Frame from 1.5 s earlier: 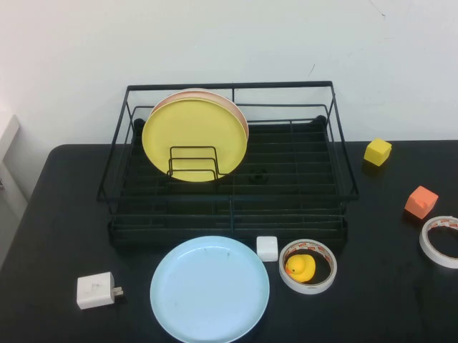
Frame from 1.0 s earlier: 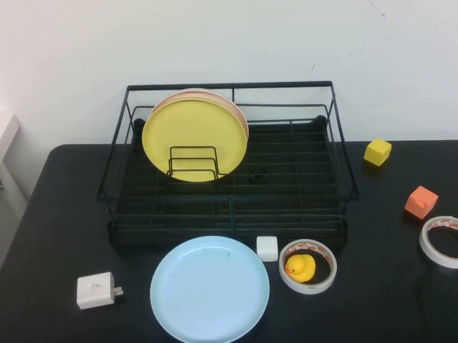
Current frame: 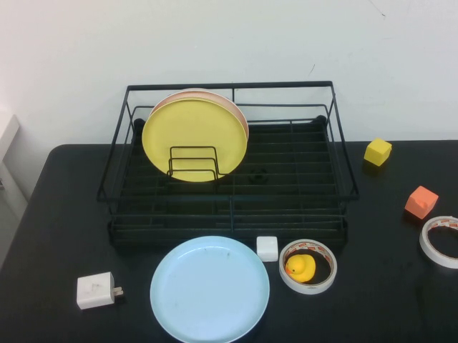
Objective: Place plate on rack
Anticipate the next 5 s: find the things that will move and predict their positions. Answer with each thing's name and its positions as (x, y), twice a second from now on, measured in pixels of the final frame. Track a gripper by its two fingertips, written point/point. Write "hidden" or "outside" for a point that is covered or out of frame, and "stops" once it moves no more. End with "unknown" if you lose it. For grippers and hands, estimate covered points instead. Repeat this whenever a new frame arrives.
light blue plate: (210, 289) (210, 289) (210, 289) (210, 289) (210, 289) (210, 289) (210, 289) (211, 294) (213, 304) (204, 275) (191, 224)
robot's left gripper: outside outside outside outside (19, 243)/(19, 243) (53, 305)/(53, 305) (56, 313)/(56, 313) (56, 313)/(56, 313) (62, 311)/(62, 311) (120, 299)/(120, 299) (142, 220)/(146, 203)
robot's right gripper: outside outside outside outside outside (366, 281)/(366, 280) (269, 296)/(275, 293) (253, 300)/(274, 297) (266, 295)/(268, 295) (252, 260)/(253, 260) (270, 153)/(270, 153)

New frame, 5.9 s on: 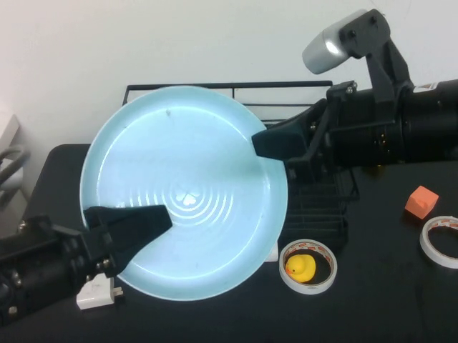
light blue plate: (184, 193) (177, 159) (171, 124) (165, 90) (195, 117) (218, 138) (207, 131) (201, 131) (198, 144) (194, 156) (194, 160)
robot's left gripper: (131, 229)/(158, 212) (148, 227)/(153, 225) (119, 160)/(126, 160) (99, 86)/(107, 92) (167, 96)/(170, 104) (181, 117)/(183, 124) (164, 104)/(167, 111) (165, 110)/(168, 117) (167, 126)/(170, 133) (133, 77)/(153, 102) (114, 65)/(117, 66)
robot's right gripper: (261, 143)/(262, 142) (260, 140)/(262, 138) (287, 101)/(312, 79) outside outside outside outside outside outside outside outside

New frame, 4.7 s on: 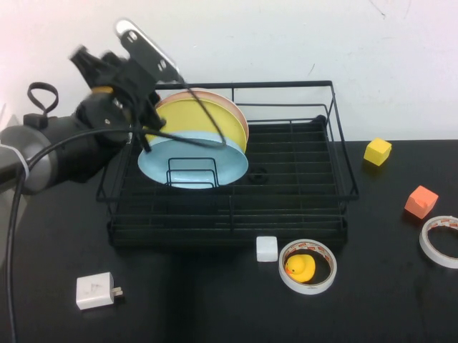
robot's left gripper: (118, 63)/(142, 82) (129, 85)/(130, 85) (235, 89)/(236, 89) (213, 170)/(213, 170) (214, 142)/(214, 142) (199, 116)/(199, 116) (182, 69)/(182, 69) outside outside outside outside

